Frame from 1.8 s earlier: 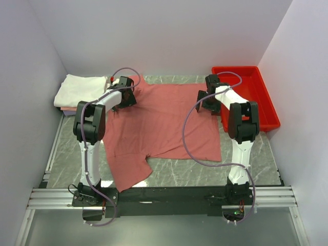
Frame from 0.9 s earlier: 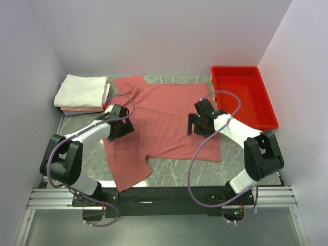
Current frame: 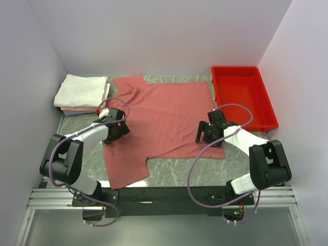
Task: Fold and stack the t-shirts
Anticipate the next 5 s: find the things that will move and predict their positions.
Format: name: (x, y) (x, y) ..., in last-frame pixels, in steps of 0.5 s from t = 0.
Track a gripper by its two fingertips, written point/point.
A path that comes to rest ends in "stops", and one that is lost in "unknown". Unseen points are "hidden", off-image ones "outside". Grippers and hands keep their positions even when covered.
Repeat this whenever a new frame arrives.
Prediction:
robot's left gripper: (110, 142)/(124, 133) (116, 139)/(131, 129) (120, 176)/(137, 166) (122, 185)/(131, 178) (123, 187)/(126, 185) (125, 183)/(125, 183) (124, 179)/(124, 179) (124, 178)/(124, 178) (124, 179)/(124, 179) (123, 190)/(123, 190) (126, 178)/(126, 178)
robot's right gripper: (197, 141)/(211, 145) (193, 138)/(208, 141) (194, 135)/(210, 138) (195, 136)/(210, 138) (196, 137)/(212, 139) (208, 149)/(222, 157) (212, 151)/(224, 160) (212, 152)/(218, 158) (216, 158)/(216, 158) (217, 163)/(217, 163) (215, 159)/(215, 159)

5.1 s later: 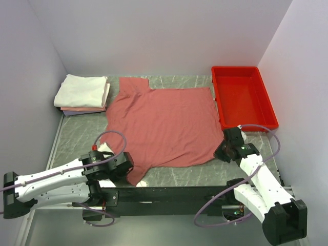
salmon red t-shirt: (157, 130) (158, 123) (159, 118) (160, 117) (160, 117) (160, 117) (160, 117) (159, 121) (157, 130) stops
robot's left gripper: (126, 174)/(126, 174) (129, 154)/(129, 154) (127, 136)/(127, 135) (126, 124)/(127, 123) (126, 121)/(126, 121) (119, 120)/(134, 112) (119, 136)/(134, 127) (116, 150)/(129, 139) (112, 161)/(124, 148) (120, 144)/(129, 137) (124, 143)/(129, 139)
robot's right gripper: (215, 155)/(215, 155) (216, 145)/(216, 145) (217, 133)/(217, 133) (216, 127)/(216, 127) (215, 123)/(215, 124) (209, 116)/(218, 122) (187, 127)/(201, 131) (183, 138)/(197, 141) (185, 151)/(199, 154) (186, 142)/(199, 145) (190, 141)/(204, 145)

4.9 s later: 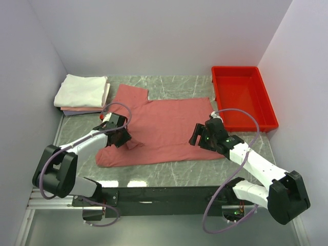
salmon red t-shirt: (157, 130) (157, 130) (157, 130) (157, 130) (157, 130) (157, 130) (157, 130) (157, 130) (157, 130) (154, 137) (153, 141)
robot's left gripper: (124, 143)/(130, 139) (128, 139)/(128, 139) (131, 132)/(132, 132) (134, 127)/(138, 125) (131, 124)/(144, 115) (130, 136)/(145, 128) (142, 128)/(156, 121) (139, 123)/(154, 116) (130, 140)/(144, 133) (124, 151)/(137, 141) (121, 140)/(136, 131)
robot's right gripper: (190, 141)/(203, 145) (192, 142)/(206, 146) (194, 141)/(207, 146) (196, 141)/(210, 145) (196, 139)/(210, 143) (196, 138)/(210, 142) (197, 137)/(211, 141) (187, 135)/(201, 137) (183, 145)/(197, 146) (180, 156)/(195, 157) (180, 151)/(196, 153)

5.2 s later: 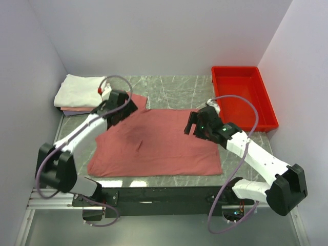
robot's left gripper: (120, 119)/(134, 108) (115, 92)/(128, 83) (116, 94)/(125, 89) (119, 94)/(124, 92) (123, 94)/(123, 94) (121, 93)/(121, 93) (121, 94)/(121, 94) (120, 96)/(120, 96) (120, 96)/(120, 96) (119, 98)/(119, 98) (119, 100)/(119, 100)
robot's right gripper: (185, 130)/(202, 135) (193, 123)/(210, 128) (194, 128)/(210, 132) (194, 129)/(210, 133) (194, 127)/(210, 131) (191, 99)/(206, 104) (195, 104)/(208, 107) (196, 106)/(210, 109) (195, 109)/(207, 112) stops

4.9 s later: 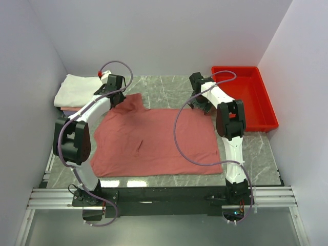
salmon red t-shirt: (154, 141) (154, 141) (154, 141) (154, 141) (154, 141) (154, 142) (155, 145) (155, 148) (155, 150) stops
robot's left gripper: (119, 100)/(119, 99) (119, 100)/(119, 100) (118, 100)/(118, 100) (117, 100)/(117, 100) (117, 102)/(117, 102) (115, 106)/(115, 106) (113, 115)/(113, 115) (108, 127)/(108, 127) (101, 138)/(101, 138) (98, 144)/(98, 144) (97, 149)/(97, 149)
robot's right gripper: (194, 109)/(205, 114) (195, 104)/(206, 110) (194, 105)/(206, 111) (198, 109)/(205, 113) (201, 110)/(202, 110) (201, 113)/(201, 113) (200, 116)/(200, 116) (203, 124)/(203, 124) (205, 124)/(205, 124) (206, 132)/(206, 132) (206, 136)/(206, 136)

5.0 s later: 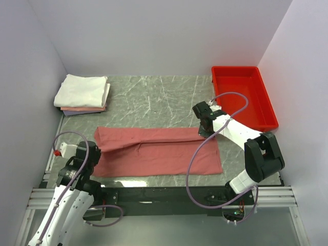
robot's left gripper: (97, 150)/(97, 150) (99, 155)/(99, 155) (97, 165)/(100, 148) (97, 143)/(105, 127) (103, 135)/(113, 122) (104, 138)/(114, 124) stops
robot's right gripper: (206, 136)/(206, 136) (207, 143)/(207, 143) (204, 140)/(214, 142) (165, 127)/(177, 126) (126, 133)/(134, 127) (121, 137)/(127, 133) (122, 141)/(127, 138) (125, 142)/(126, 141) (130, 150)/(130, 150) (136, 160)/(137, 159) (143, 157)/(152, 149)

